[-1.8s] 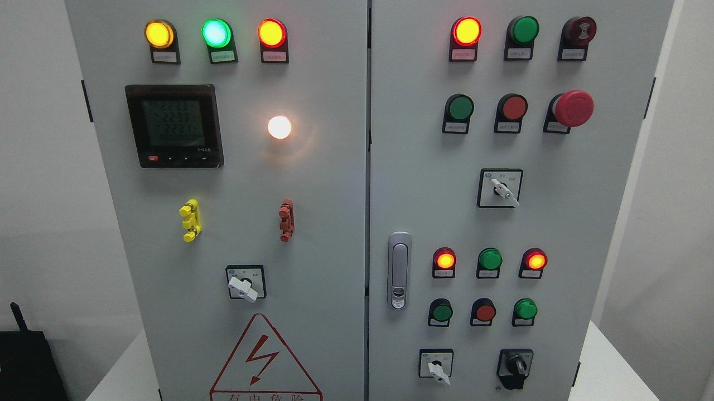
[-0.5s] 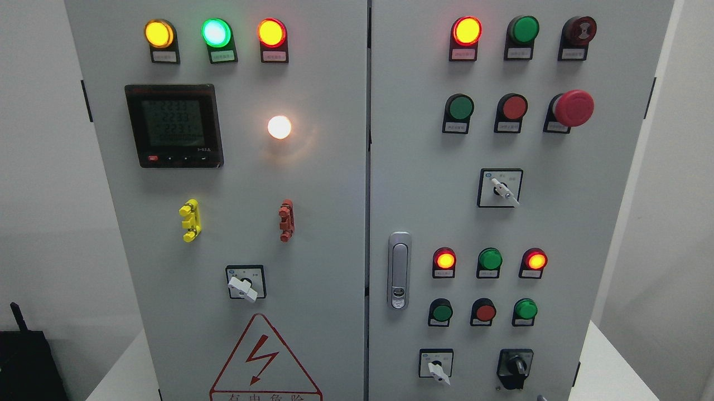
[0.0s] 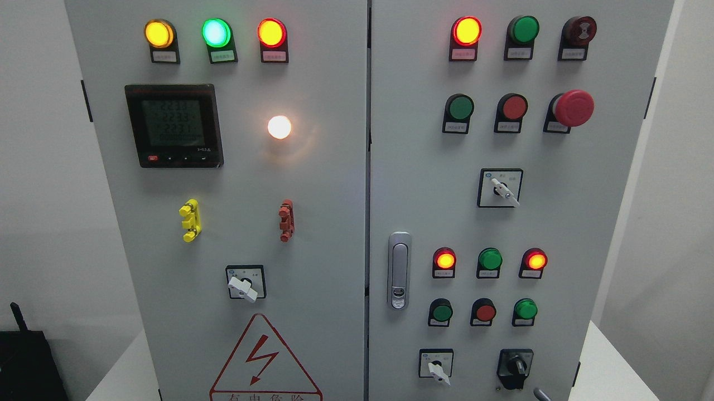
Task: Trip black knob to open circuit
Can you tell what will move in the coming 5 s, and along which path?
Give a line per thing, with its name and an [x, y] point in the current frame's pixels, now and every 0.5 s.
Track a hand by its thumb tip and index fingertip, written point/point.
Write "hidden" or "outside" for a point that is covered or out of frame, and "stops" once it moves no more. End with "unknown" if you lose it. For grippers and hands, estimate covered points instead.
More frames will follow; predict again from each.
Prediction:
robot hand: [541, 400]/[537, 391] [537, 400]/[532, 385] [533, 400]/[528, 383] [530, 400]/[526, 383] [527, 400]/[523, 383] [525, 400]/[520, 383] [520, 400]/[515, 384] [518, 400]/[514, 384] [522, 400]/[517, 384] stops

